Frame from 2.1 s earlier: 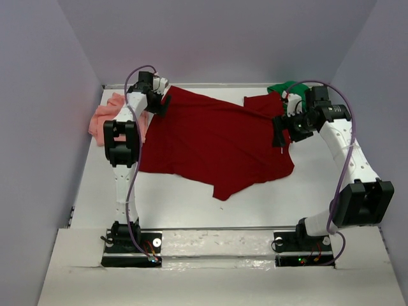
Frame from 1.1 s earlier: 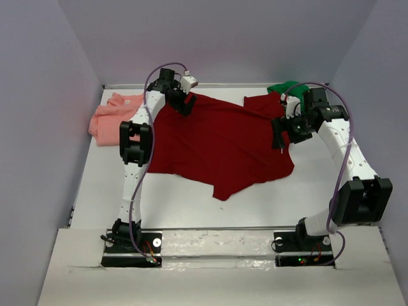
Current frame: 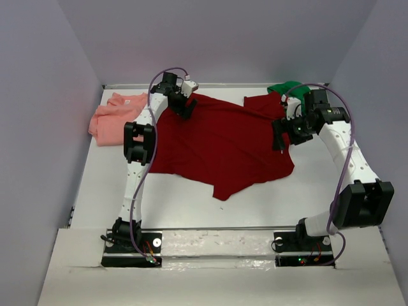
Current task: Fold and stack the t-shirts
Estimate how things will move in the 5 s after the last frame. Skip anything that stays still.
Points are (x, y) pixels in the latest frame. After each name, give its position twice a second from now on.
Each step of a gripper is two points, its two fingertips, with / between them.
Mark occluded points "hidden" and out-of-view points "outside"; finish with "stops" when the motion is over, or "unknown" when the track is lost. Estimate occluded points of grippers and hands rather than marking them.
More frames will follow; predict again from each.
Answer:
dark red t-shirt: (215, 140) (212, 137) (205, 132) stops
crumpled green t-shirt: (292, 99) (292, 99) (292, 99) (293, 99) (295, 98) (297, 98) (301, 98) (303, 98) stops
robot's left gripper: (179, 108)/(190, 118) (171, 104)/(184, 113) (158, 103)/(173, 110) (158, 74)/(175, 83) (132, 105)/(154, 115) (103, 108)/(130, 117) (102, 114)/(129, 122) (111, 117)/(136, 124) (113, 119)/(137, 126) stops
robot's right gripper: (272, 148)/(290, 142) (272, 148)/(290, 142) (271, 149)/(289, 143) (264, 129)/(280, 122) (270, 122)/(286, 116) (289, 111)/(307, 109) (296, 114)/(314, 113) (274, 131)/(288, 124) (244, 127)/(255, 117) (241, 137)/(251, 128) (243, 137)/(255, 127)

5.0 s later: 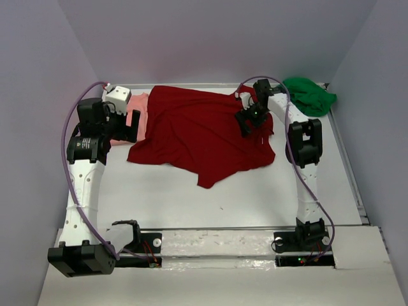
dark red t-shirt: (205, 131) (221, 134) stops
robot's left gripper: (113, 122)/(136, 128) (114, 120)/(138, 126) (120, 118)/(142, 126) (141, 131)/(160, 140) (154, 146)/(170, 157) (149, 150)/(166, 161) (147, 148)/(164, 159) stops
robot's right gripper: (244, 136)/(256, 127) (263, 132)/(277, 126) (265, 138)/(279, 131) (272, 134)/(287, 124) (270, 153)/(279, 146) (241, 160)/(246, 154) (234, 159)/(238, 153) (229, 154)/(234, 148) (231, 158)/(234, 153) (232, 157)/(232, 157) (233, 157)/(233, 157)

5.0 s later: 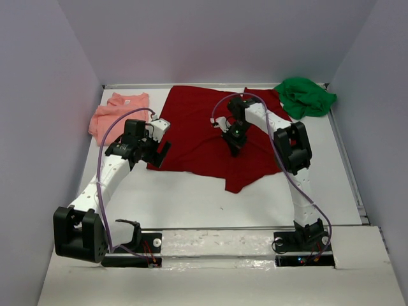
robot's right gripper: (233, 157)/(233, 157) (235, 144)/(235, 144) (233, 147)/(236, 143) (231, 149)/(235, 144) (232, 158)/(236, 153) (231, 157)/(235, 153) (231, 156)/(234, 154) (233, 155)/(233, 155) (235, 149)/(235, 149) (239, 141)/(239, 141) (252, 130)/(252, 130)

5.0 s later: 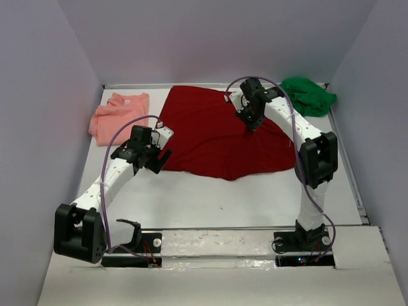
robot's left gripper: (142, 152)/(159, 165) (142, 155)/(158, 168) (144, 161)/(158, 174) (146, 154)/(160, 168) (149, 160)/(159, 171) (152, 167)/(152, 167) (152, 163)/(152, 163) (153, 145)/(153, 145) (152, 143)/(152, 143) (152, 138)/(152, 138) (157, 137)/(157, 137)
robot's right gripper: (252, 129)/(252, 129) (264, 122)/(264, 122) (274, 122)/(274, 122) (279, 121)/(279, 121) (279, 120)/(279, 120) (279, 120)/(279, 120) (279, 120)/(279, 120) (282, 119)/(282, 119) (283, 111)/(283, 111) (279, 113)/(279, 113) (278, 115)/(278, 115)

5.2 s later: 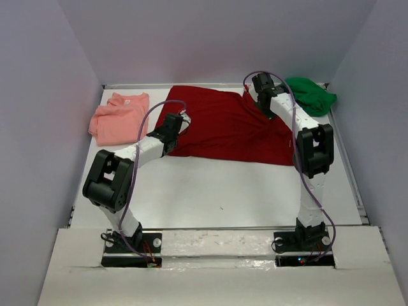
robot's left gripper: (157, 136)/(157, 136) (157, 134)/(157, 134) (159, 131)/(159, 131) (158, 132)/(158, 132) (157, 131)/(157, 131) (157, 134)/(157, 134) (157, 131)/(157, 131) (151, 127)/(153, 130) (139, 120)/(150, 132) (142, 120)/(160, 131) (137, 126)/(156, 136)
robot's right gripper: (277, 114)/(277, 114) (278, 112)/(278, 112) (280, 112)/(280, 112) (281, 110)/(281, 110) (280, 112)/(280, 112) (278, 111)/(279, 111) (271, 119)/(286, 105) (282, 106)/(301, 92) (288, 120)/(307, 105) (281, 151)/(300, 140) (270, 163)/(286, 155)

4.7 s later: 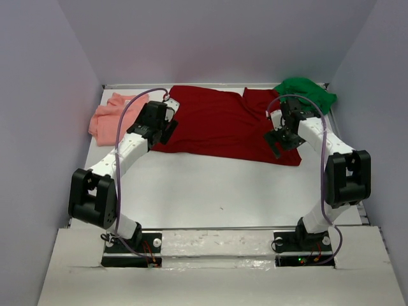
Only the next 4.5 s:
dark red t-shirt: (225, 125) (225, 125) (226, 126) (232, 129) (237, 132) stops
robot's left gripper: (142, 124)/(161, 134) (135, 127)/(154, 137) (132, 129)/(152, 138) (131, 129)/(151, 138) (133, 133)/(153, 143) (135, 135)/(154, 145) (143, 137)/(160, 148) (142, 137)/(160, 148) (153, 123)/(170, 135) (184, 103)/(196, 114)
robot's right gripper: (277, 157)/(296, 147) (268, 165)/(284, 157) (269, 166)/(285, 157) (279, 172)/(295, 164) (281, 167)/(298, 160) (273, 138)/(287, 130) (258, 136)/(267, 129) (251, 131)/(256, 127) (257, 125)/(267, 117) (299, 124)/(316, 116)

